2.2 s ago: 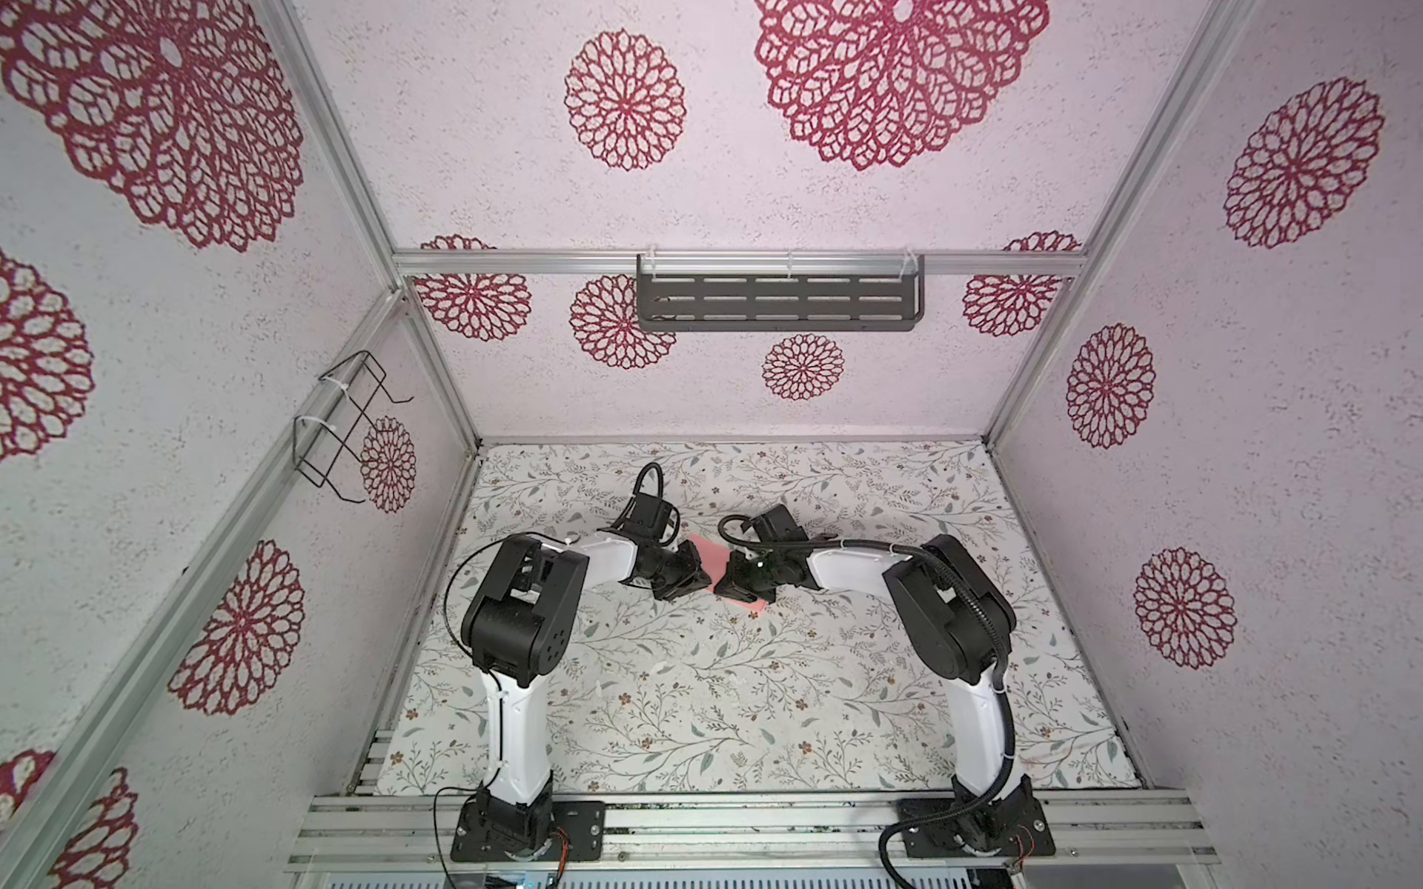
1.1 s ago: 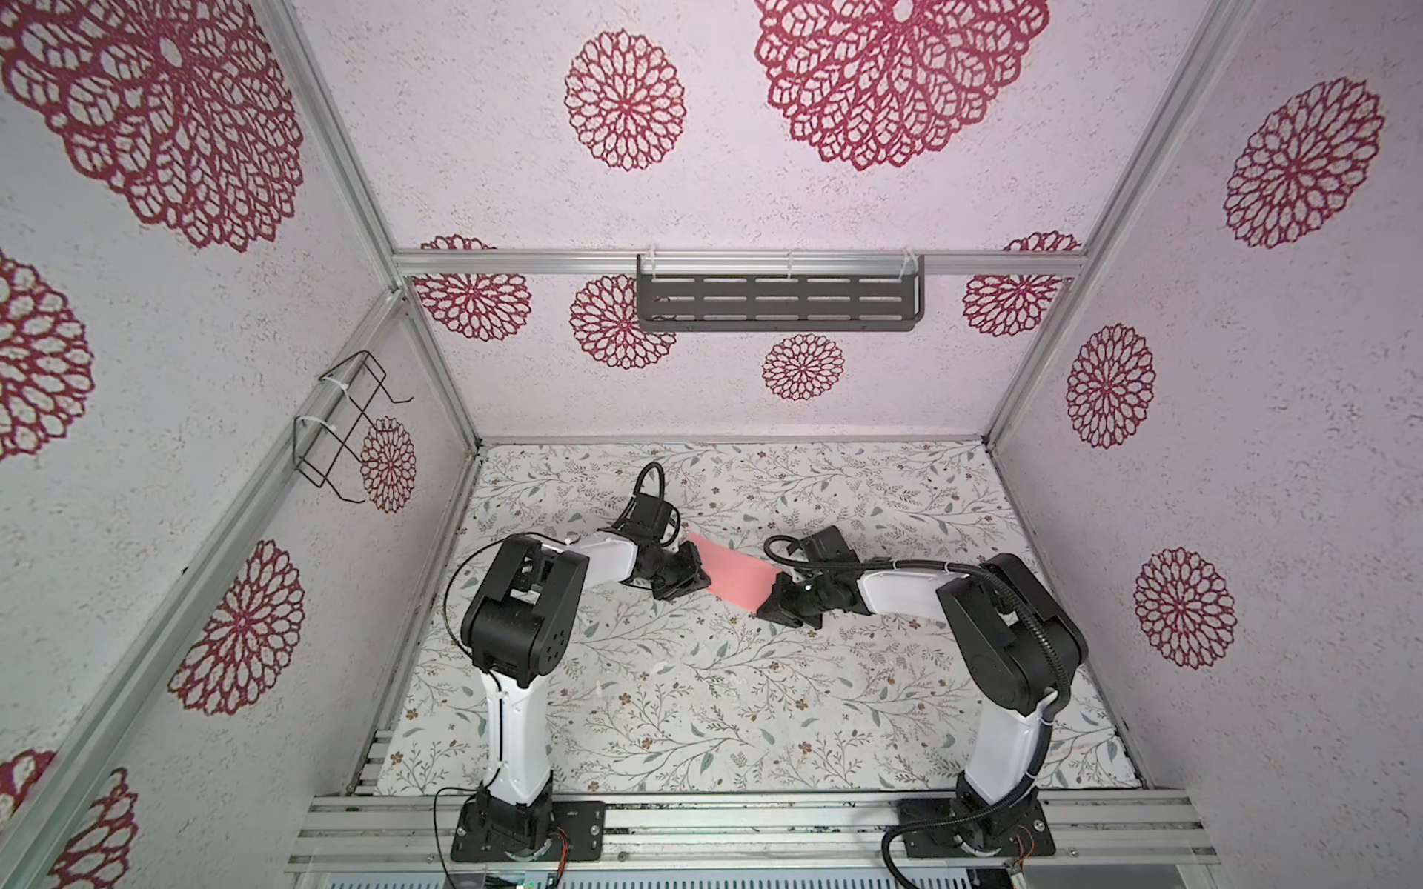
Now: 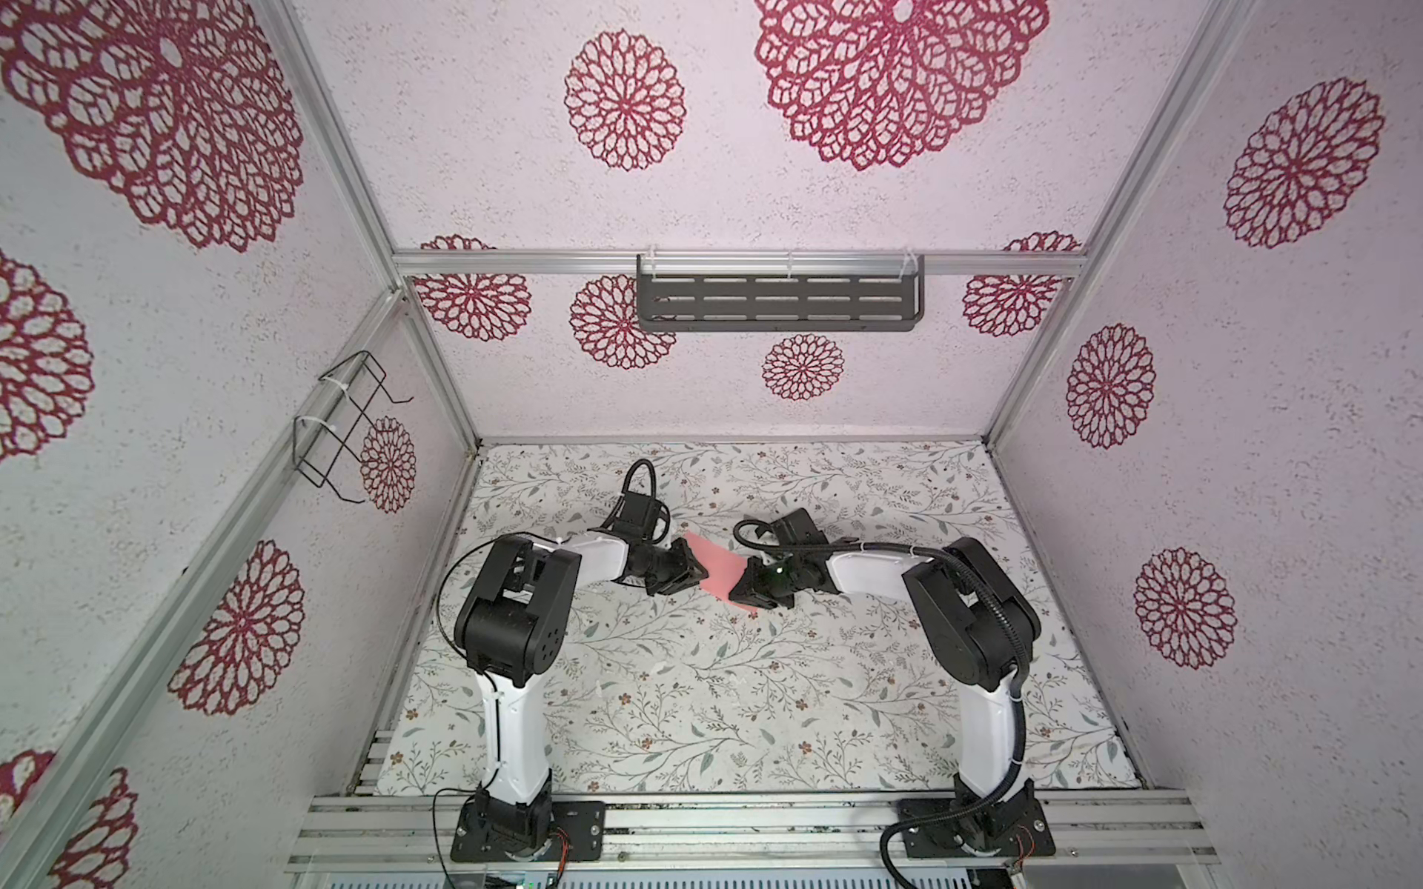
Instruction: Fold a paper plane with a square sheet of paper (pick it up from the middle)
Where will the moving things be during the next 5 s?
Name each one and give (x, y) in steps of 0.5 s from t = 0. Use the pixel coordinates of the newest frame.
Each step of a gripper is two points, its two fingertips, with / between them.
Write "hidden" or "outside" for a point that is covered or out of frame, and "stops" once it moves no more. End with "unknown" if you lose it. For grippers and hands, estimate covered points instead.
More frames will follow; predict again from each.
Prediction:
robot's left gripper: (696, 580)/(705, 574) (673, 569)/(681, 562) (637, 558)/(652, 545) (638, 579)/(659, 559) (641, 576)/(662, 556) (682, 578)/(702, 563) (686, 565)/(707, 552) (695, 578)/(710, 569) stops
robot's right gripper: (730, 597)/(735, 598) (731, 597)/(735, 598) (724, 576)/(738, 581) (735, 542)/(751, 546) (730, 563)/(744, 565) (737, 613)/(750, 618) (754, 593)/(768, 602) (752, 602)/(765, 611) (753, 615)/(766, 625) stops

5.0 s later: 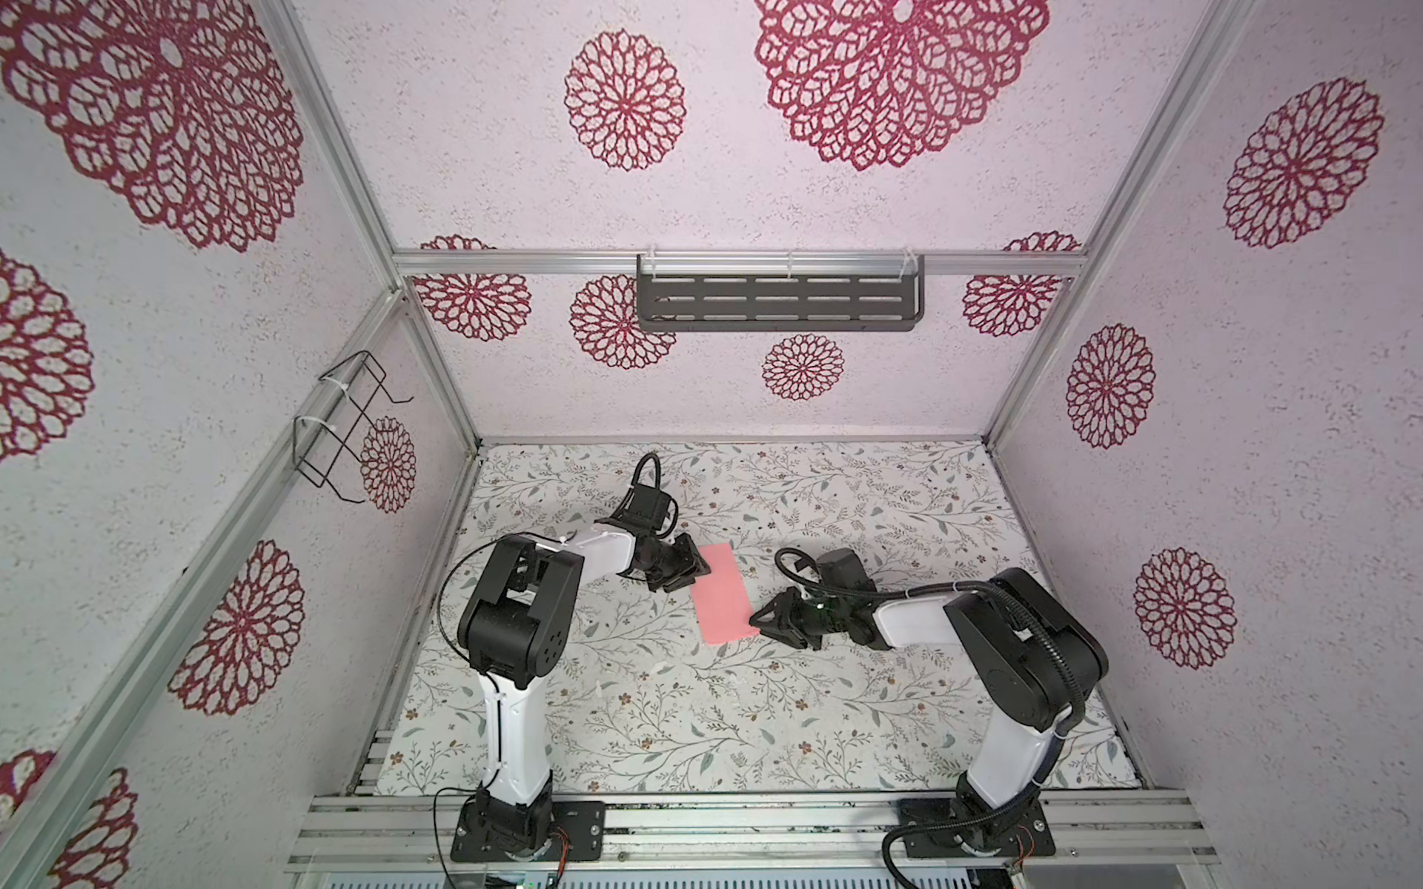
robot's left gripper: (695, 580)/(710, 571) (695, 580)/(710, 571) (695, 580)/(710, 571) (695, 580)/(710, 570) (706, 576)/(722, 566) (719, 607)/(727, 603) (719, 609)/(725, 606) (714, 595)/(724, 589) (708, 600)/(713, 597) stops
robot's right gripper: (751, 621)/(761, 630) (750, 623)/(758, 631) (747, 620)/(753, 627) (750, 620)/(750, 621) (761, 629)/(762, 629) (767, 635)/(768, 636) (740, 610)/(740, 611) (735, 618)/(736, 618) (730, 618)/(731, 619) stops

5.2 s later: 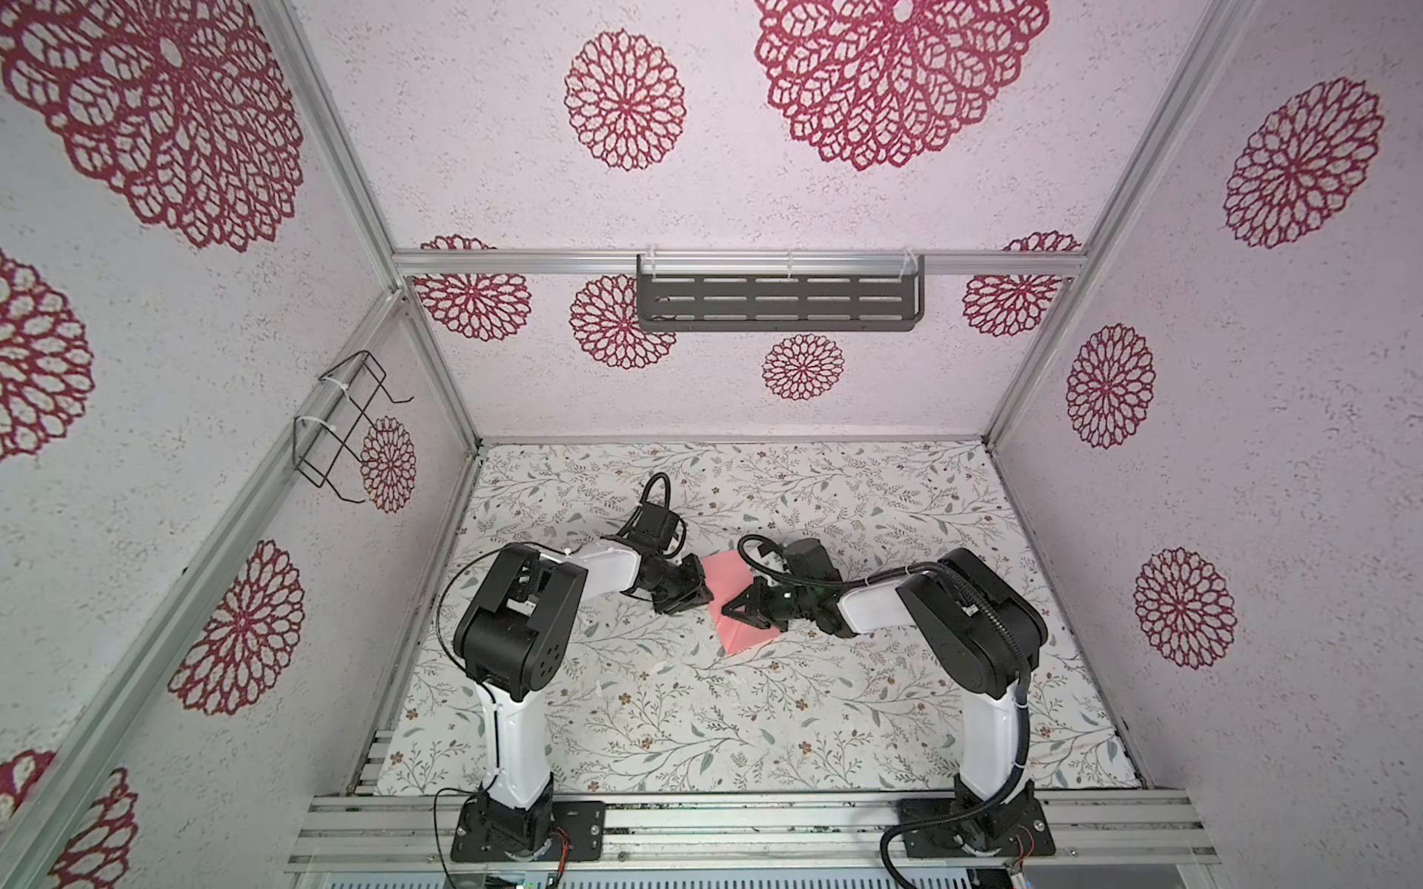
robot's right gripper: (723, 611)/(724, 611) (725, 613)/(726, 614) (721, 610)/(727, 614) (721, 610)/(728, 614) (727, 615)/(727, 615) (727, 614)/(728, 615) (726, 637)/(727, 637) (729, 646)/(729, 646) (728, 653)/(728, 653) (730, 621)/(730, 621) (743, 622)/(744, 622)

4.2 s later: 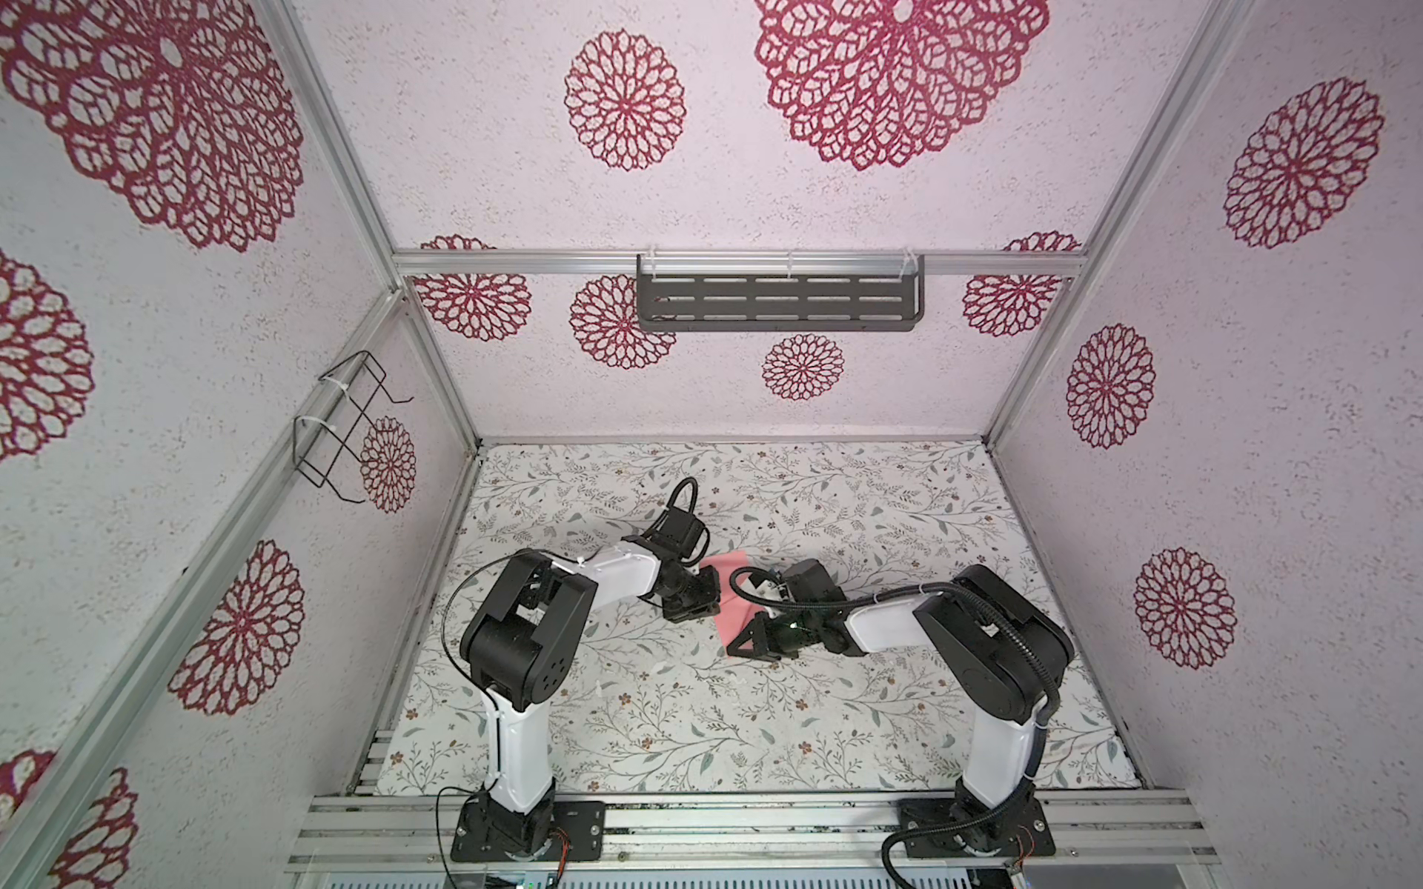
robot's right gripper: (728, 651)/(729, 651) (736, 621)/(737, 622) (741, 609)/(742, 609) (757, 601)/(757, 601) (738, 597)/(739, 597) (744, 613)/(744, 614) (748, 604)/(748, 604) (750, 605)/(750, 605) (764, 590)/(765, 590) (748, 601)/(749, 602) (772, 583)/(772, 584)

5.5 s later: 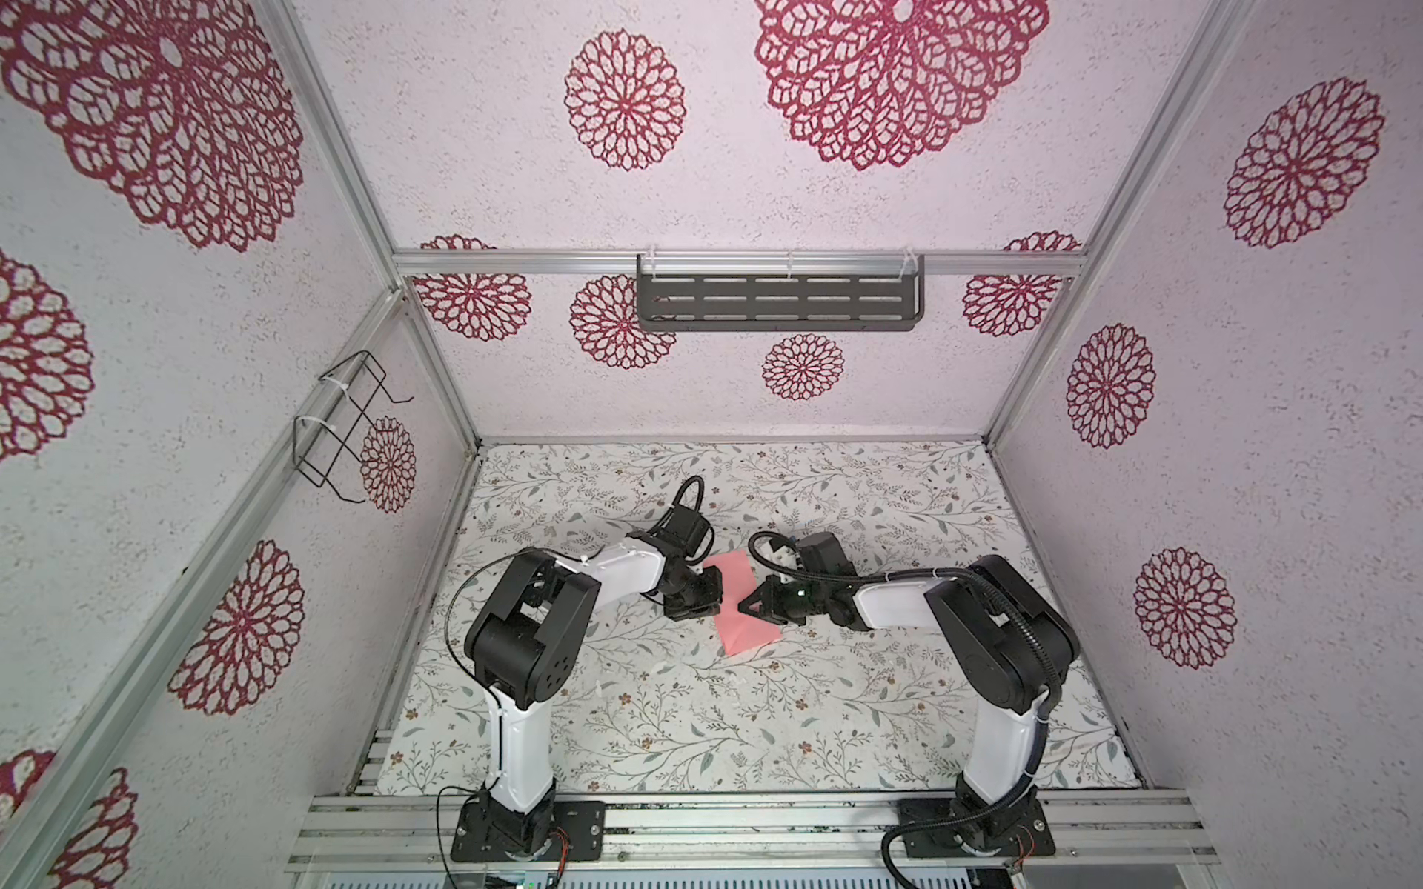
robot's left gripper: (715, 611)/(716, 611) (715, 610)/(716, 610) (711, 606)/(718, 605) (734, 620)/(740, 621) (737, 632)/(740, 633) (737, 635)/(739, 636) (733, 644)/(735, 645) (725, 658)/(726, 659) (730, 635)/(731, 635) (729, 643)/(730, 644) (726, 645)/(727, 645)

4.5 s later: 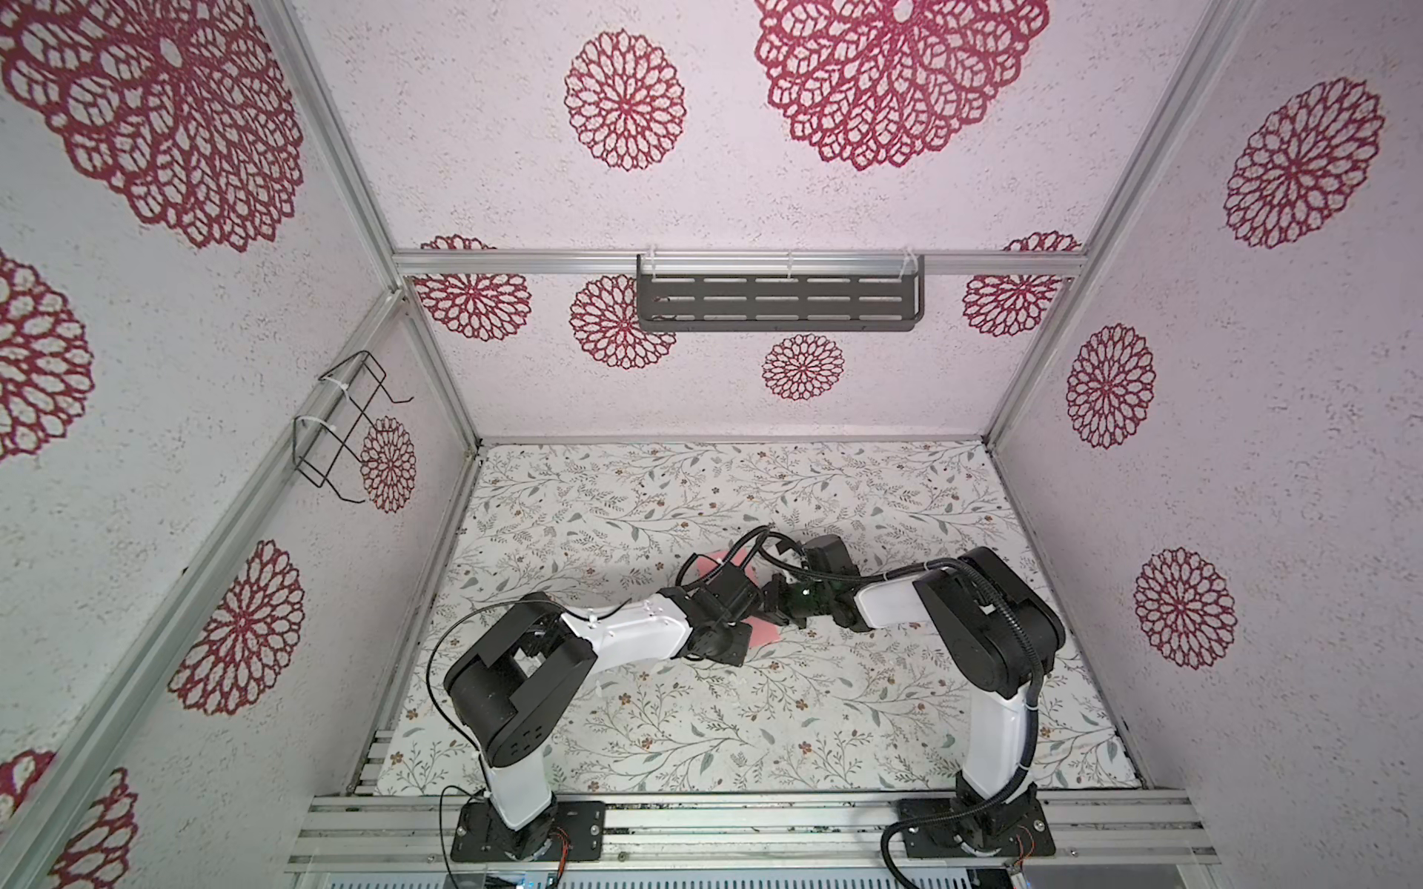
robot's left gripper: (729, 644)/(730, 644) (726, 645)/(727, 646) (726, 645)/(727, 646) (727, 615)/(736, 616) (727, 608)/(731, 608) (716, 619)/(718, 619) stops
robot's right gripper: (742, 608)/(742, 608) (740, 614)/(741, 615) (764, 587)/(764, 587) (770, 582)/(780, 587) (752, 602)/(763, 609) (749, 602)/(758, 610) stops

